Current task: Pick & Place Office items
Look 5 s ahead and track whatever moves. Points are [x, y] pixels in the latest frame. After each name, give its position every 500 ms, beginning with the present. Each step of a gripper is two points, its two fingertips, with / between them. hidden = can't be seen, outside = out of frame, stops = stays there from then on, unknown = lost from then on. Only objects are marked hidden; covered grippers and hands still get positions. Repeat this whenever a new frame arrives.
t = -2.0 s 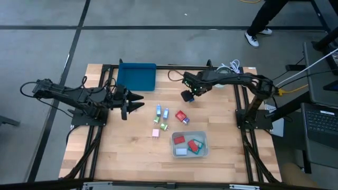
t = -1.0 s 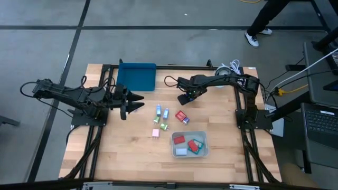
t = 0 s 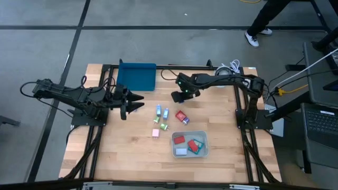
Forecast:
dark blue small box: [182, 99] hidden hidden hidden [185, 149] stops
red block: [181, 116] [181, 116] [181, 116] [181, 116] [181, 116] [181, 116] [181, 116] [181, 116] [180, 113] [170, 97] [167, 92]
robot's left gripper: [144, 98]/[145, 104] [144, 99]/[145, 105] [144, 102]/[144, 107] [143, 105]/[143, 111] [141, 106]/[142, 112] [141, 105]/[142, 111] [142, 104]/[143, 110] [143, 104]/[144, 109] [142, 103]/[143, 108] [139, 103]/[142, 107] [152, 97]/[155, 98]
robot's right gripper: [178, 101]/[182, 100] [183, 123]/[187, 121] [193, 148]/[198, 146] [193, 152]/[201, 149] [184, 132]/[191, 129] [183, 120]/[189, 114] [180, 119]/[187, 113] [181, 121]/[188, 113] [181, 116]/[185, 112] [170, 104]/[174, 100] [166, 101]/[170, 96]

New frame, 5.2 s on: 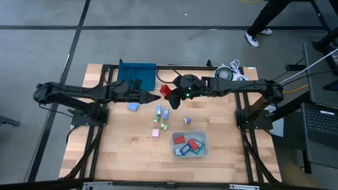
red block: [166, 91] [166, 92] [166, 94] [166, 94] [165, 94] [163, 93] [162, 93] [155, 88] [139, 78] [127, 70] hidden
robot's left gripper: [159, 97]/[161, 97] [164, 95]/[167, 95] [163, 93]/[166, 93] [161, 95]/[165, 97] [164, 96]/[167, 96] [164, 96]/[166, 96] [163, 94]/[165, 94] [157, 91]/[159, 92] [134, 83]/[137, 83] [124, 72]/[127, 72] [126, 72]/[129, 72]
robot's right gripper: [165, 98]/[169, 93] [165, 98]/[169, 93] [165, 101]/[170, 96] [165, 102]/[170, 97] [164, 101]/[168, 97] [164, 101]/[168, 97] [162, 102]/[170, 96] [166, 104]/[174, 97] stops

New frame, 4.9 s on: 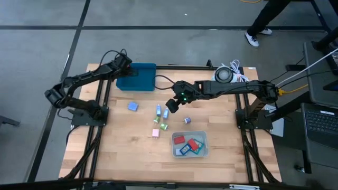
light blue block: [133, 107] [133, 107] [133, 107] [133, 107] [133, 107] [134, 107] [134, 107] [135, 105] [136, 88] [138, 75] [142, 73]
robot's left gripper: [126, 71]/[130, 71] [126, 72]/[130, 72] [126, 71]/[132, 71] [141, 95]/[143, 99] [122, 115]/[122, 122] [133, 105]/[130, 115] [137, 102]/[133, 112] [136, 104]/[135, 111] [143, 85]/[145, 91] [136, 73]/[139, 78] [146, 67]/[149, 71]
robot's right gripper: [166, 105]/[174, 98] [166, 105]/[174, 98] [166, 105]/[174, 98] [166, 104]/[174, 98] [165, 108]/[173, 101] [165, 109]/[173, 103] [166, 113]/[174, 106] [168, 111]/[177, 104] stops

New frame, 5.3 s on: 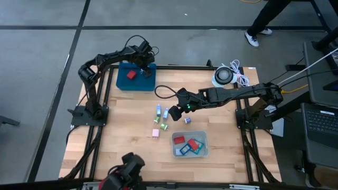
robot's left gripper: [147, 67]/[150, 72] [147, 66]/[150, 72] [147, 73]/[150, 78] [142, 106]/[144, 112] [154, 108]/[160, 109] [156, 110]/[162, 111] [157, 109]/[161, 109] [161, 99]/[164, 100] [139, 75]/[142, 75] [138, 69]/[141, 70] [138, 68]/[142, 69]
robot's right gripper: [168, 112]/[177, 106] [168, 112]/[177, 106] [168, 112]/[177, 106] [171, 112]/[180, 106] [180, 103]/[189, 97] [186, 100]/[194, 93] [187, 101]/[194, 93] [186, 101]/[194, 93] [186, 99]/[194, 91] [186, 97]/[195, 90] [187, 95]/[195, 89]

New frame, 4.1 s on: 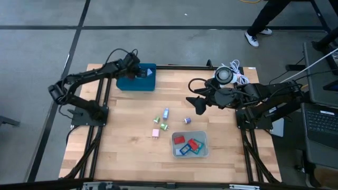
light blue block: [166, 113] [166, 113] [166, 113] [166, 113] [166, 113] [166, 113] [166, 113] [166, 113] [164, 107] [157, 95] [142, 79]
robot's left gripper: [138, 73]/[141, 73] [138, 68]/[142, 68] [138, 67]/[143, 68] [145, 71]/[149, 73] [147, 107]/[150, 110] [158, 116]/[164, 117] [161, 114]/[167, 115] [164, 112]/[170, 115] [164, 108]/[167, 109] [156, 91]/[160, 92] [141, 73]/[144, 73]
robot's right gripper: [186, 98]/[194, 91] [186, 97]/[195, 90] [187, 95]/[196, 89] [187, 96]/[196, 89] [187, 97]/[195, 91] [187, 101]/[195, 94] [190, 102]/[197, 94] [193, 99]/[200, 91] [193, 98]/[200, 90] [193, 97]/[201, 89] [197, 92]/[206, 85]

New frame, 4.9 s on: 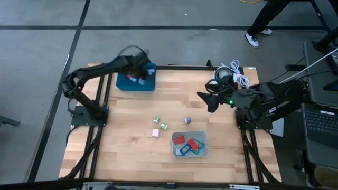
small purple plug: [187, 120] [187, 120] [187, 120] [187, 120] [187, 120] [187, 120] [187, 120] hidden [168, 121] stops
robot's left gripper: [142, 76]/[145, 77] [140, 71]/[144, 71] [140, 69]/[145, 70] [142, 68]/[147, 70] [139, 76]/[144, 80] [139, 80]/[143, 84] [134, 82]/[139, 87] [122, 81]/[127, 85] [128, 101]/[131, 106] [143, 115]/[147, 119] [154, 114]/[160, 119]
robot's right gripper: [197, 93]/[205, 85] [197, 93]/[205, 85] [198, 92]/[206, 85] [208, 100]/[218, 93] [206, 117]/[215, 114] [200, 120]/[207, 118] [187, 123]/[192, 120] [164, 119]/[169, 116] [177, 104]/[183, 100] [194, 92]/[202, 88] [201, 95]/[209, 90]

